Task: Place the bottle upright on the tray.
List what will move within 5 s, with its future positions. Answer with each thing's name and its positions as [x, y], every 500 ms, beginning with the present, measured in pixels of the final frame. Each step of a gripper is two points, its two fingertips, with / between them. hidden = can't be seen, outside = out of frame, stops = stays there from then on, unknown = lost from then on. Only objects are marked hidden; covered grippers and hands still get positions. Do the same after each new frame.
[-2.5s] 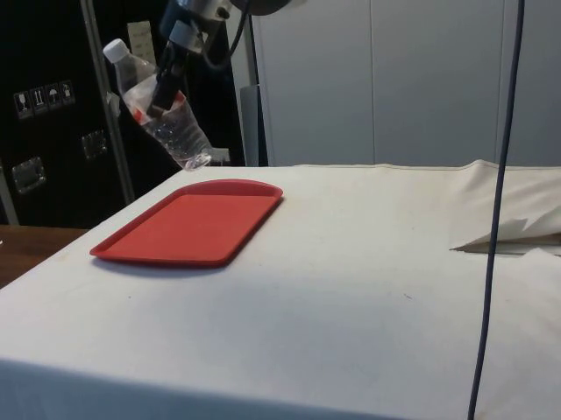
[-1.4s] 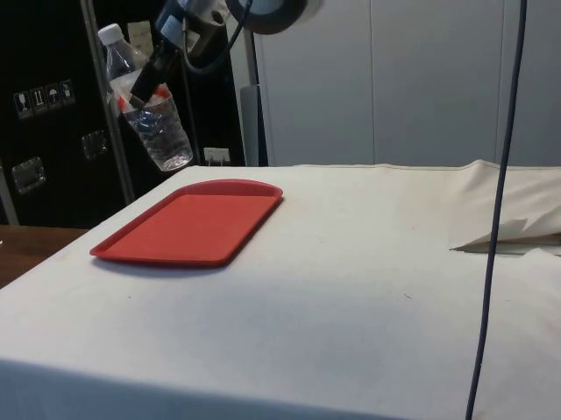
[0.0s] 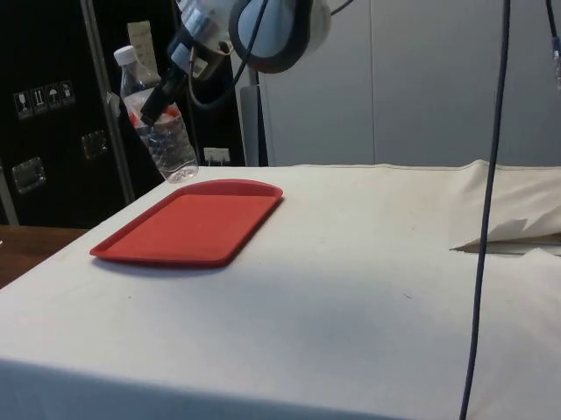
clear plastic bottle: [158, 118] [161, 123] [168, 128] [174, 134] [177, 138] [174, 143] [174, 152] [174, 160] [174, 162] [176, 165] [177, 167]
black robot gripper: [146, 122]/[163, 115] [149, 126]/[167, 118] [156, 131]/[174, 124] [160, 136]/[177, 129] [161, 140]/[179, 133] [159, 144]/[176, 136] [159, 152]/[176, 146] [159, 159]/[176, 153] [159, 161]/[176, 155] [160, 165]/[178, 158] [161, 166]/[179, 160]

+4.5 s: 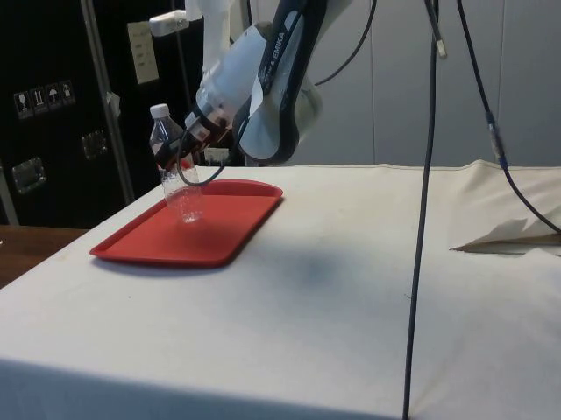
black robot gripper: [160, 165]/[178, 158] [161, 166]/[179, 160] [161, 168]/[179, 162] [161, 168]/[180, 162] [158, 168]/[184, 161] [154, 157]/[187, 152] [149, 132]/[188, 129] [141, 102]/[183, 101] [134, 73]/[176, 73] [127, 56]/[170, 57] [124, 48]/[168, 49]

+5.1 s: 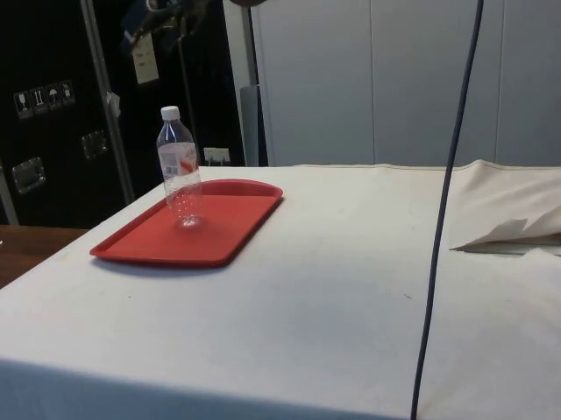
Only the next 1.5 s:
black robot gripper: [124, 47]/[167, 48] [127, 43]/[168, 43] [133, 41]/[171, 41] [138, 45]/[175, 43]

